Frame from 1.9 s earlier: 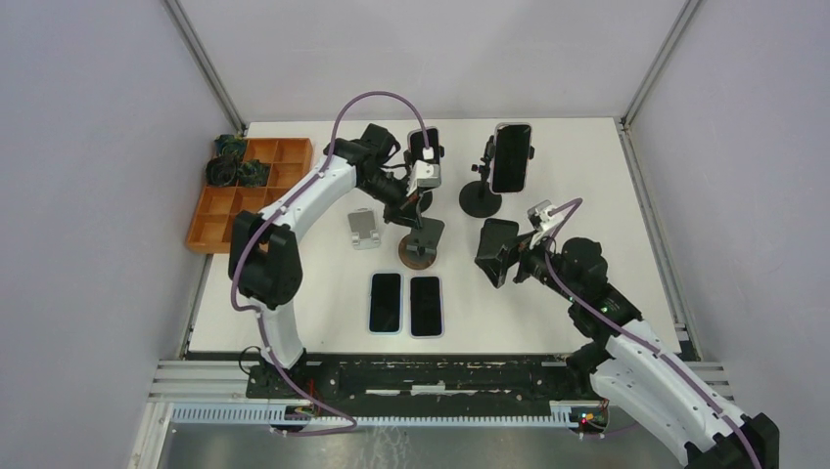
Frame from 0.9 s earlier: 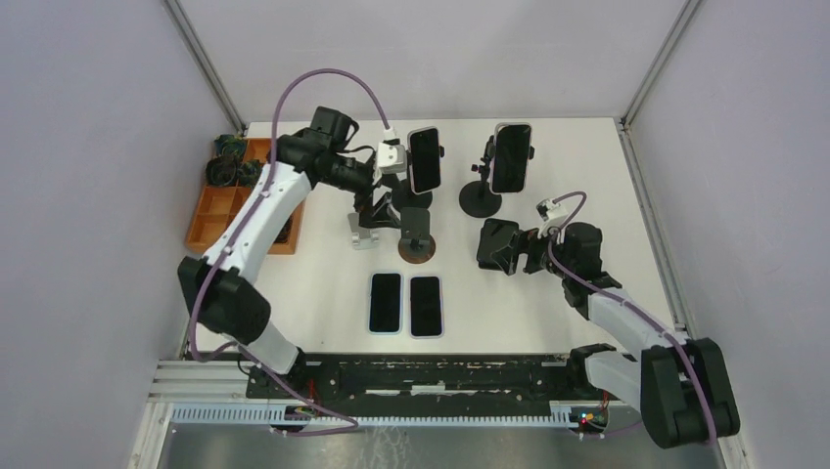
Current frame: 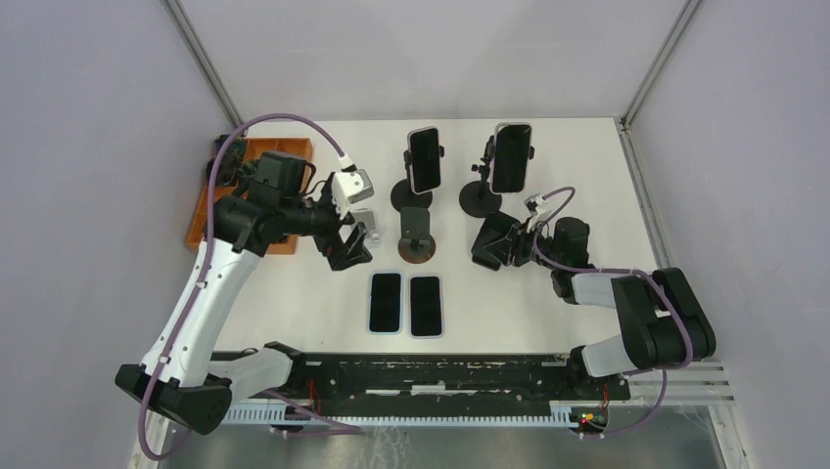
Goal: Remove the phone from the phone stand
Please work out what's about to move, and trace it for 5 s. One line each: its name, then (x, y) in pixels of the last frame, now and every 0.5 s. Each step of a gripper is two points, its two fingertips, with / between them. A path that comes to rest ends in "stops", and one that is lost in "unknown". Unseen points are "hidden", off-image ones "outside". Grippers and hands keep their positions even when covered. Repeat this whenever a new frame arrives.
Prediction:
black phone: (495, 237) (498, 231) (479, 255) (445, 274) (431, 278) (422, 281) (414, 271) (419, 271) (424, 277) (448, 270) (465, 285)
small black folding stand: (490, 250) (489, 250) (462, 272) (424, 297) (406, 304) (397, 308) (386, 295) stops
robot's left gripper: (355, 223)/(372, 256) (358, 237)/(371, 272) (365, 243)/(374, 280) (387, 245)/(389, 287) (399, 253)/(396, 297) (401, 256)/(398, 293) (398, 268)/(397, 272) (396, 265)/(396, 270) (397, 270)/(396, 274) (393, 271)/(393, 275) (389, 270)/(389, 274)
robot's right gripper: (486, 246)/(494, 243) (488, 244)/(491, 242) (462, 270)/(464, 267) (433, 298)/(432, 294) (419, 302)/(416, 297) (408, 306)/(405, 301) (398, 288)/(396, 284) (412, 276)/(410, 267) (419, 271)/(418, 265) (444, 265)/(445, 260) (458, 277)/(460, 274)

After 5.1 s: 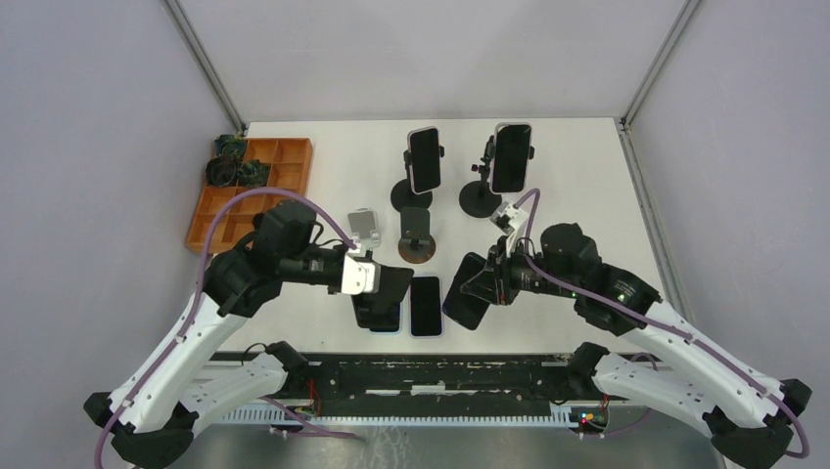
black phone: (469, 290) (476, 317) (468, 311) stops
small black folding stand: (381, 297) (380, 298) (380, 298) (380, 298) (380, 298) (380, 298) (381, 300) (385, 300) (408, 290) (446, 261) (458, 255)
robot's left gripper: (388, 271)/(387, 275) (386, 271)/(386, 275) (386, 271)/(385, 276) (386, 271)/(385, 275) (386, 271)/(386, 276) (387, 272)/(386, 276) (390, 274)/(389, 278) (390, 276)/(389, 280) (390, 246)/(385, 294) (381, 242)/(379, 289) (377, 245)/(376, 292)
robot's right gripper: (462, 285)/(465, 282) (467, 313)/(470, 311) (453, 307)/(456, 306) (457, 304)/(461, 304) (459, 291)/(482, 289) (444, 299)/(467, 285) (401, 314)/(405, 289) (393, 301)/(392, 290) (415, 286)/(415, 286) (459, 257)/(459, 257) (459, 253)/(459, 253)

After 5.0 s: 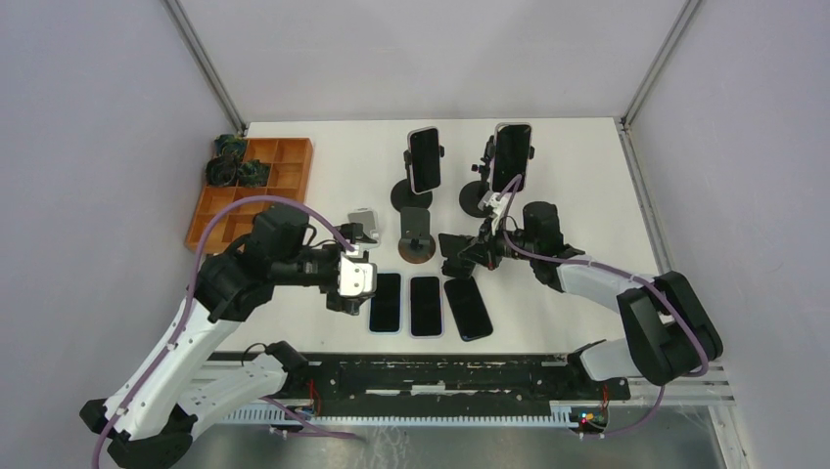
phone in lavender case: (424, 159) (424, 159) (424, 159) (424, 159) (424, 159) (424, 159) (424, 159) (424, 159) (424, 159) (417, 158) (407, 149)
black round-base clamp stand: (415, 180) (415, 180) (415, 180) (415, 180) (415, 180) (415, 180) (415, 180) (415, 180) (415, 180) (402, 180) (388, 170)
robot's left gripper: (377, 245)/(376, 292) (377, 245)/(376, 293) (377, 245)/(376, 293) (381, 228)/(388, 274) (374, 167)/(397, 191) (378, 158)/(394, 174) (391, 163)/(403, 181) (403, 168)/(417, 181) (416, 174)/(423, 178) (412, 172)/(417, 176) (397, 159)/(402, 164)
robot's right gripper: (459, 253)/(459, 253) (458, 249)/(458, 249) (458, 246)/(463, 237) (461, 243)/(479, 216) (471, 258)/(490, 238) (476, 243)/(494, 228) (476, 241)/(494, 226) (476, 242)/(493, 227) (478, 244)/(495, 229) (479, 245)/(493, 232) (474, 249)/(487, 234)

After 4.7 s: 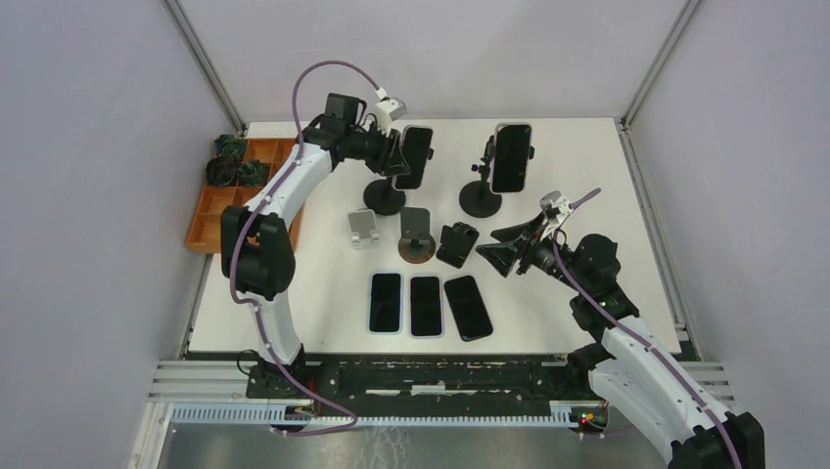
phone in lavender case: (412, 157) (404, 145) (390, 177) (377, 247) (368, 284) (365, 288) (377, 298) (391, 311) (379, 313) (365, 310) (362, 310)
black round-base clamp stand: (393, 180) (385, 164) (373, 193) (363, 260) (355, 293) (355, 297) (375, 310) (388, 326) (372, 328) (357, 325) (348, 321)
robot's left gripper: (405, 166)/(410, 171) (396, 153)/(401, 158) (385, 163)/(388, 173) (375, 252)/(374, 263) (367, 285)/(366, 296) (366, 289)/(364, 301) (365, 280)/(359, 316) (357, 285)/(353, 326) (367, 279)/(364, 319) (373, 288)/(368, 314) (369, 293)/(367, 303)
robot's right gripper: (477, 247)/(491, 233) (473, 249)/(485, 235) (464, 237)/(475, 215) (421, 262)/(423, 228) (383, 283)/(384, 253) (370, 277)/(370, 273) (377, 277)/(378, 273) (392, 292)/(392, 288) (380, 291)/(379, 287) (358, 289)/(357, 285) (359, 288)/(357, 279)

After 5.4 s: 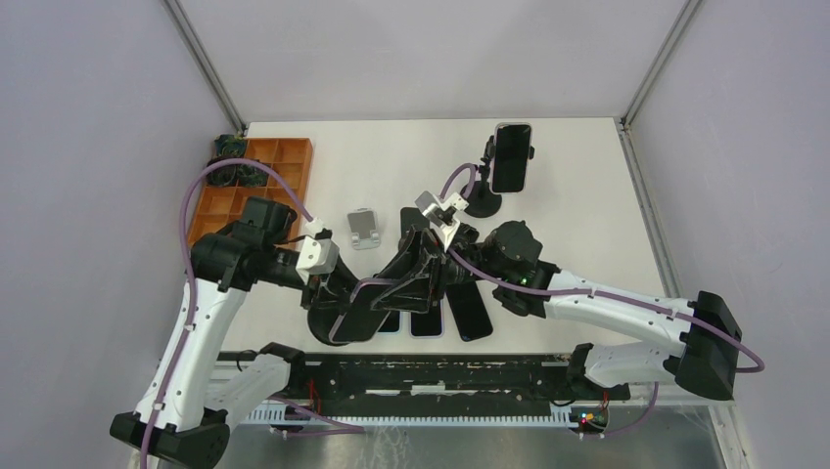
phone in lavender case: (363, 311) (362, 314) (362, 311) (365, 306) (373, 300) (395, 260) (459, 230) (500, 272) (508, 286) (509, 284) (515, 286)
black round-base clamp stand: (341, 317) (342, 316) (344, 317) (347, 319) (348, 319) (340, 322) (338, 318) (346, 300) (354, 290) (361, 281) (377, 228)
robot's left gripper: (369, 292)/(367, 302) (369, 292)/(367, 302) (370, 291)/(367, 301) (368, 295)/(366, 305) (370, 296)/(368, 306) (362, 304)/(360, 313) (357, 301)/(355, 311) (366, 275)/(365, 286) (371, 262)/(371, 272) (374, 255)/(374, 265) (387, 209)/(388, 218)
robot's right gripper: (371, 304)/(366, 289) (368, 308)/(364, 296) (364, 296)/(363, 291) (362, 286)/(362, 281) (371, 277)/(371, 273) (402, 231)/(403, 227) (462, 191)/(465, 188) (500, 254)/(504, 252) (495, 269)/(499, 267) (498, 258)/(501, 257) (505, 261)/(508, 261)

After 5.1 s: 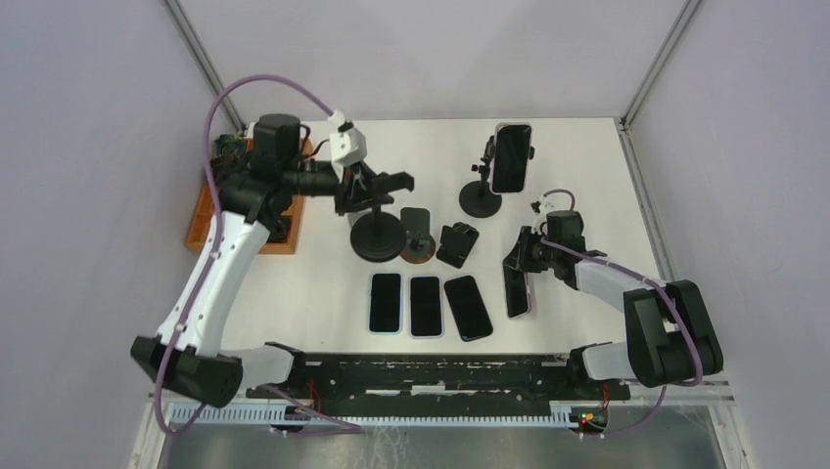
black round-base clamp stand: (380, 219) (393, 159) (389, 156) (392, 162) (396, 166) stops
phone in clear case: (511, 158) (511, 158) (511, 158) (511, 158) (511, 158) (495, 161) (499, 147) (511, 137) (481, 173) (454, 205) (444, 218)
black round-base clamp stand: (489, 180) (489, 180) (489, 180) (489, 180) (489, 180) (487, 183) (496, 180) (492, 168) (454, 209) (428, 239) (420, 246)
robot's left gripper: (393, 190)/(394, 198) (405, 131)/(408, 138) (401, 132)/(404, 137) (403, 137)/(406, 143) (382, 130)/(394, 153) (364, 136)/(376, 168) (389, 185)/(394, 219) (396, 169)/(403, 207) (429, 182)/(432, 223) (448, 192)/(447, 223) (443, 213)/(442, 233)
robot's right gripper: (505, 261)/(509, 261) (507, 254)/(531, 257) (507, 201)/(537, 201) (513, 153)/(540, 149) (501, 139)/(520, 132) (499, 141)/(503, 139) (505, 130)/(507, 130) (529, 102)/(530, 101) (489, 150)/(488, 149) (459, 177)/(458, 176) (450, 189)/(449, 188)

